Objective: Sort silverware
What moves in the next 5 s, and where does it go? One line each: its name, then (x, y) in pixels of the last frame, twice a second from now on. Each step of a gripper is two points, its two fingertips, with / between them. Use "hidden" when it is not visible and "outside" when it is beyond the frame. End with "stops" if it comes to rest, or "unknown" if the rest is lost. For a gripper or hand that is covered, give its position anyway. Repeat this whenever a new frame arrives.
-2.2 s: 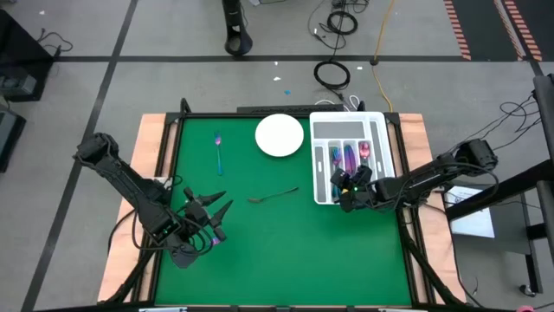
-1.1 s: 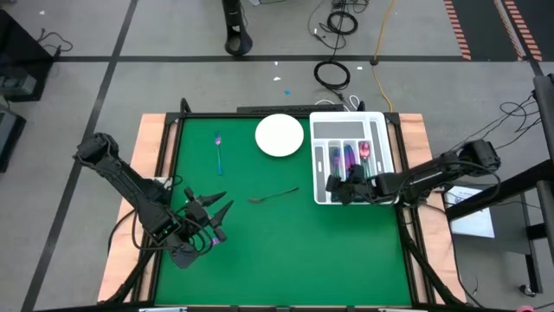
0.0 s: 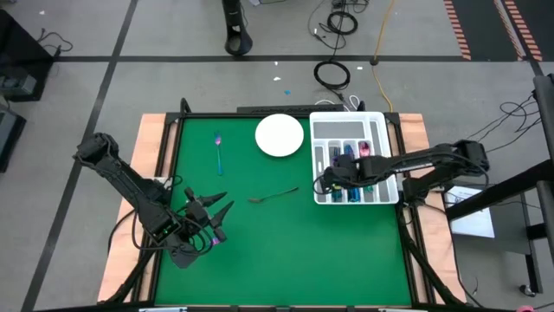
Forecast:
robot's right gripper: (334, 182)/(341, 180) (332, 184)/(336, 183) (332, 184)/(336, 183) (332, 186)/(336, 184) (334, 184)/(334, 184) (332, 168)/(332, 168) (330, 177)/(330, 177) (335, 179)/(335, 179) (334, 178)/(335, 178) (334, 177)/(339, 177) (313, 158)/(318, 156)

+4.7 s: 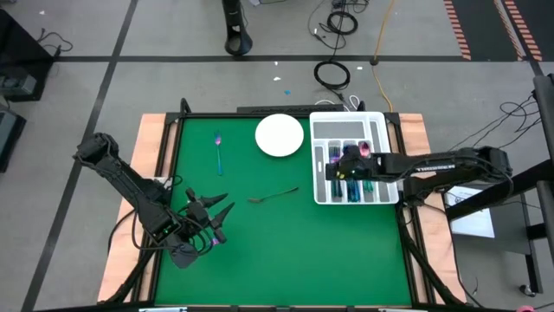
iridescent fork: (218, 153) (218, 153) (218, 153) (218, 153) (218, 153) (218, 153) (220, 153) (249, 153) (267, 154) (274, 155) (273, 153)
robot's left gripper: (229, 195)/(235, 203) (229, 195)/(235, 203) (237, 198)/(243, 206) (225, 162)/(233, 165) (215, 150)/(222, 151) (215, 154)/(221, 156) (222, 155)/(222, 155) (253, 147)/(253, 148) (266, 157)/(266, 157) (275, 156)/(275, 156) (275, 156)/(275, 157)
robot's right gripper: (328, 171)/(333, 170) (301, 162)/(305, 159) (268, 178)/(271, 172) (265, 179)/(267, 173) (269, 193)/(270, 187) (270, 206)/(271, 199) (271, 219)/(273, 212) (294, 185)/(297, 179) (296, 174)/(298, 169) (281, 175)/(283, 169) (274, 173)/(277, 167)

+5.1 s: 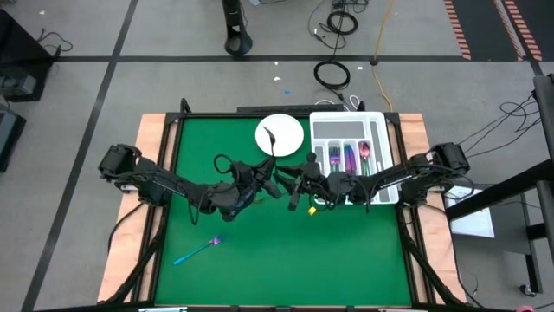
iridescent fork: (273, 153) (274, 156) (286, 146) (319, 145) (345, 145) (336, 167) stops
robot's left gripper: (275, 156)/(275, 156) (277, 158)/(277, 158) (266, 156)/(275, 163) (250, 189)/(258, 199) (248, 193)/(255, 204) (248, 194)/(255, 204) (248, 193)/(255, 204) (248, 193)/(255, 204) (248, 194)/(256, 204) stops
robot's right gripper: (274, 173)/(277, 167) (276, 168)/(276, 168) (285, 159)/(285, 159) (322, 165)/(322, 165) (342, 165)/(342, 165) (335, 184)/(335, 184) (337, 187)/(337, 187) (335, 187)/(337, 187) (334, 184)/(338, 186) (341, 186)/(345, 187) (334, 170)/(338, 169)

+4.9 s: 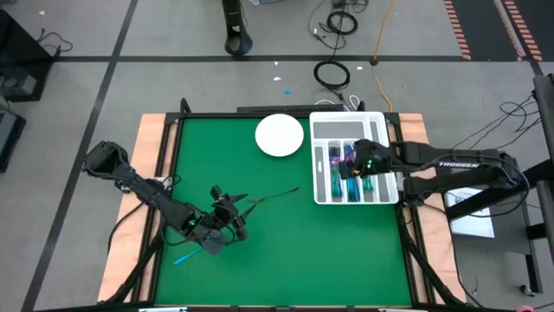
iridescent fork: (200, 250) (200, 250) (200, 250) (200, 250) (200, 249) (197, 246) (223, 226) (256, 201) (266, 194) (268, 190) (268, 188)
robot's left gripper: (249, 194)/(256, 205) (251, 222)/(252, 235) (216, 232)/(220, 243) (201, 238)/(205, 249) (199, 240)/(202, 250) (199, 245)/(199, 245) (226, 223)/(227, 224) (258, 194)/(259, 195) (268, 191)/(269, 192) (270, 187)/(270, 188) (272, 183)/(272, 184)
robot's right gripper: (340, 172)/(344, 172) (312, 184)/(315, 180) (291, 213)/(292, 207) (288, 222)/(288, 216) (288, 222)/(288, 216) (288, 222)/(288, 215) (287, 218)/(288, 212) (278, 203)/(279, 197) (274, 187)/(277, 179) (273, 179)/(276, 170) (263, 176)/(268, 166)

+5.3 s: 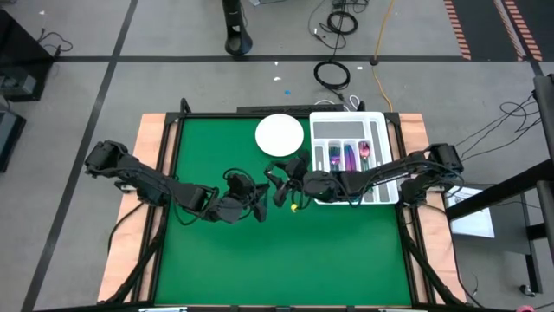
iridescent fork: (268, 188) (268, 188) (270, 187) (296, 178) (327, 167) (334, 167) (335, 169) stops
robot's left gripper: (269, 184)/(270, 185) (269, 184)/(270, 185) (268, 186)/(270, 187) (249, 179)/(256, 189) (236, 191)/(243, 201) (236, 192)/(243, 202) (236, 192)/(244, 201) (237, 192)/(244, 201) (237, 192)/(244, 201) (246, 189)/(252, 200) (256, 179)/(261, 189)
robot's right gripper: (265, 171)/(272, 162) (264, 172)/(265, 172) (268, 173)/(268, 173) (287, 161)/(287, 161) (324, 142)/(324, 142) (335, 157)/(335, 157) (335, 160)/(335, 160) (336, 158)/(336, 158) (332, 152)/(336, 153) (318, 159)/(320, 157) (294, 183)/(296, 179)

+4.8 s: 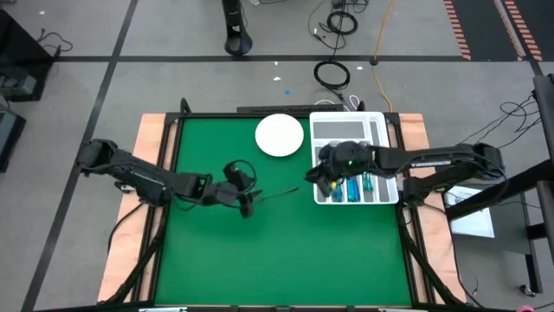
iridescent fork: (273, 195) (273, 195) (273, 195) (273, 192) (273, 176) (274, 172) (274, 177) (274, 181) (274, 183) (272, 180) (281, 188)
robot's left gripper: (258, 181)/(263, 192) (251, 185)/(256, 195) (250, 192)/(254, 203) (249, 189)/(254, 200) (243, 191)/(250, 198) (252, 193)/(256, 193) (256, 189)/(260, 188) (257, 187)/(261, 185) (260, 187)/(261, 187) (260, 185)/(260, 185) (265, 186)/(265, 186)
robot's right gripper: (305, 178)/(307, 174) (285, 189)/(286, 184) (283, 195)/(283, 189) (284, 194)/(284, 193) (282, 181)/(282, 181) (284, 170)/(284, 170) (286, 176)/(286, 176) (286, 182)/(286, 182) (285, 181)/(285, 181) (284, 189)/(285, 185) (295, 210)/(295, 196)

